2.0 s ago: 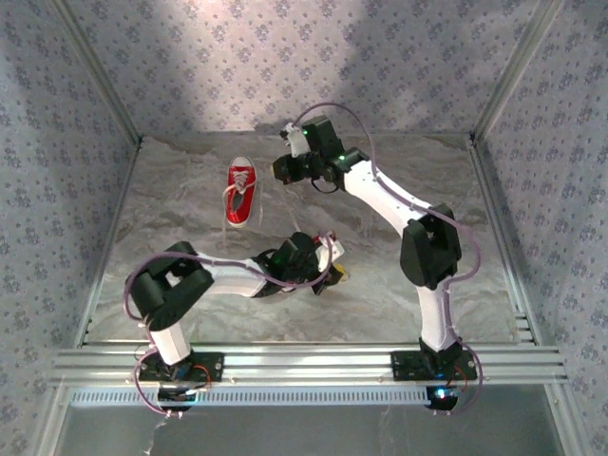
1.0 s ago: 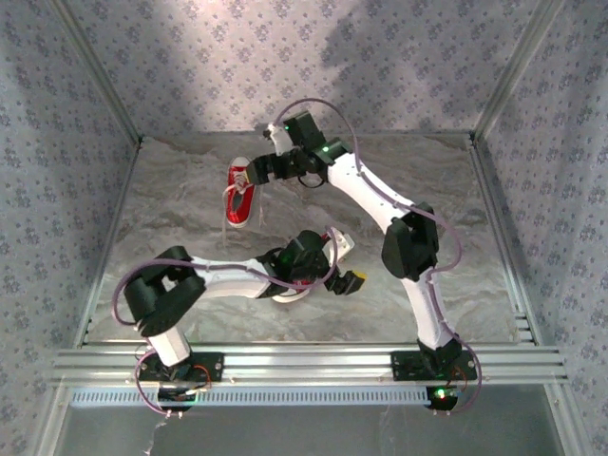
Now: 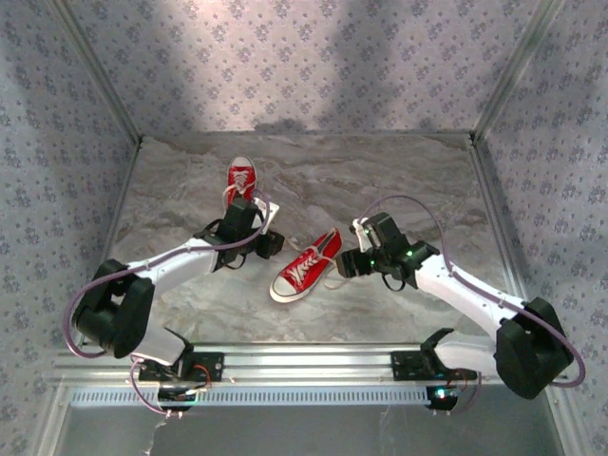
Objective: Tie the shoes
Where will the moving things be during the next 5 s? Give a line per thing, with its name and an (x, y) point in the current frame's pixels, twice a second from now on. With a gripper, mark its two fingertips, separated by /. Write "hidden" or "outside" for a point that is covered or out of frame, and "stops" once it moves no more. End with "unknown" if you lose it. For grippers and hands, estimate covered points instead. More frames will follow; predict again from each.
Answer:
robot's left gripper: (273, 235)/(282, 240) (265, 258)/(272, 260) (275, 276)/(282, 277) (263, 261)/(280, 265) (265, 245)/(275, 247) (280, 245)/(289, 254) (288, 244)/(294, 252) (291, 249)/(291, 249) (294, 247)/(294, 247) (298, 240)/(298, 240) (299, 245)/(299, 245)
robot's right gripper: (340, 263)/(362, 256) (331, 276)/(352, 264) (344, 269)/(351, 266) (353, 256)/(353, 256) (353, 251)/(353, 251) (355, 251)/(355, 250) (356, 250)/(356, 250) (357, 249)/(358, 249) (345, 258)/(346, 258) (356, 245)/(371, 246) (333, 237)/(346, 242)

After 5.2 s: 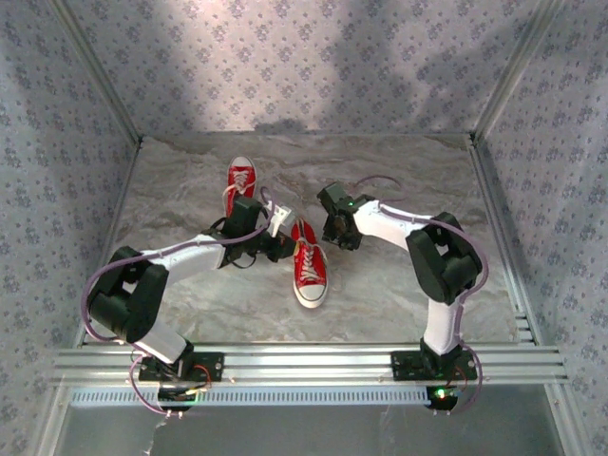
robot's left gripper: (298, 246)/(298, 246) (298, 246)/(298, 246) (298, 245)/(298, 245) (297, 243)/(297, 243) (298, 237)/(298, 237) (297, 236)/(297, 236) (296, 236)/(296, 236) stops
robot's right gripper: (331, 238)/(343, 242) (339, 241)/(342, 242) (374, 218)/(375, 218) (376, 214)/(376, 214) (268, 252)/(268, 252) (235, 278)/(235, 278) (266, 227)/(266, 226) (327, 190)/(328, 190) (240, 239)/(242, 235) (294, 223)/(312, 206) (278, 285)/(283, 271)

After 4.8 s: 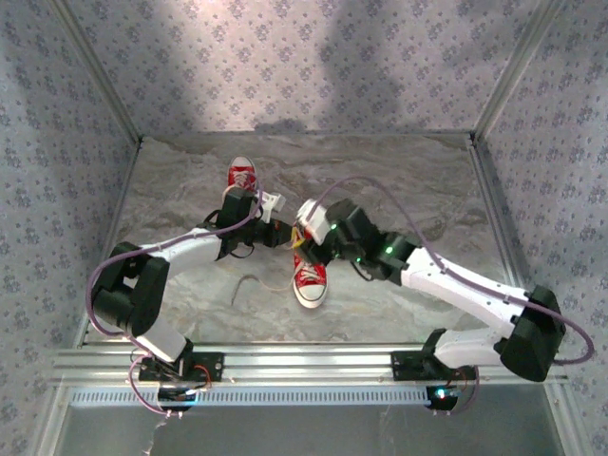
robot's left gripper: (295, 232)/(295, 232) (295, 231)/(295, 231) (295, 233)/(295, 233) (295, 232)/(295, 232) (295, 232)/(295, 232) (298, 238)/(298, 238) (310, 260)/(310, 260) (311, 267)/(311, 267) stops
robot's right gripper: (297, 244)/(308, 230) (267, 300)/(270, 290) (241, 287)/(241, 286) (242, 281)/(242, 281) (241, 272)/(241, 271) (287, 264)/(295, 253) (334, 198)/(358, 196) (268, 202)/(281, 196) (240, 243)/(249, 235) (244, 265)/(253, 255) (249, 269)/(255, 259)

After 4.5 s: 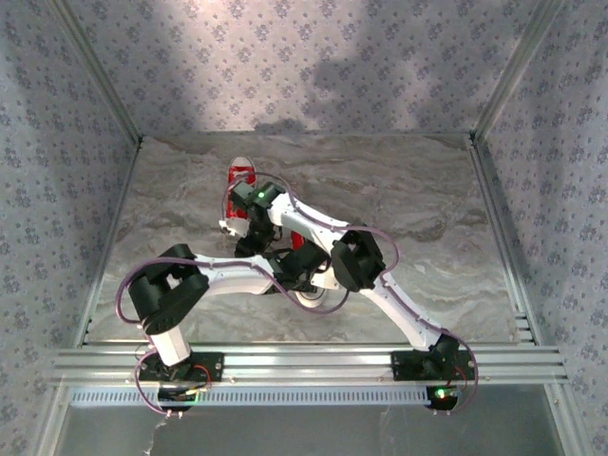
robot's left gripper: (315, 269)/(315, 269) (316, 268)/(316, 268) (316, 268)/(316, 268) (307, 260)/(307, 260) (301, 248)/(301, 248) (300, 241)/(300, 241) (297, 239)/(297, 239) (297, 238)/(297, 238) (296, 236)/(296, 236) (294, 234)/(294, 234) (295, 231)/(295, 231)
robot's right gripper: (244, 266)/(253, 255) (249, 269)/(255, 259) (250, 265)/(250, 264) (245, 227)/(245, 227) (266, 208)/(266, 208) (282, 190)/(282, 190) (313, 194)/(313, 194) (341, 212)/(341, 212) (351, 225)/(352, 225) (347, 245)/(347, 245) (340, 238)/(340, 238)

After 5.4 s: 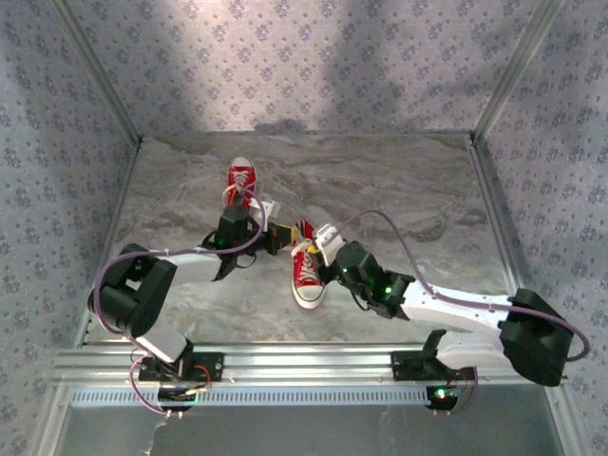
robot's right gripper: (311, 247)/(311, 247) (271, 275)/(284, 257) (314, 234)/(330, 227) (306, 240)/(326, 236) (308, 242)/(324, 240) (319, 237)/(331, 237) (327, 233)/(338, 234) (316, 244)/(321, 245) (312, 246)/(318, 248) (309, 244)/(317, 247) (310, 238)/(317, 240)

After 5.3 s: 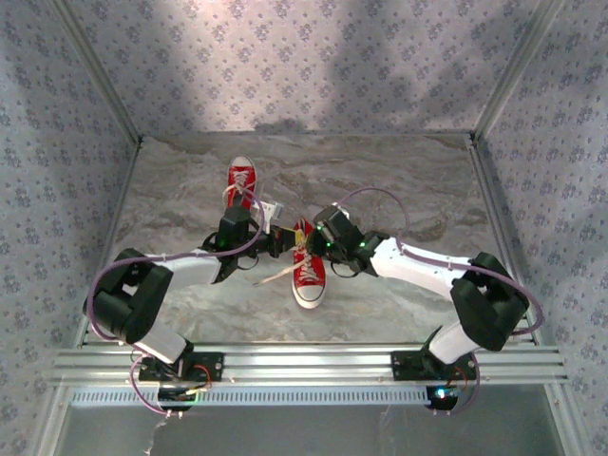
robot's left gripper: (300, 235)/(300, 235) (300, 234)/(300, 234) (299, 233)/(299, 233) (298, 234)/(298, 234) (298, 235)/(298, 235) (300, 246)/(300, 246) (302, 249)/(302, 249) (302, 248)/(302, 248) (302, 248)/(302, 248) (302, 248)/(302, 248) (296, 243)/(296, 243)
robot's right gripper: (310, 242)/(316, 244) (308, 244)/(315, 246) (306, 244)/(314, 247) (308, 244)/(310, 245) (313, 250)/(315, 251) (315, 259)/(318, 260) (314, 248)/(329, 253) (311, 249)/(316, 250) (307, 251)/(314, 253) (308, 251)/(312, 253) (316, 248)/(316, 248)

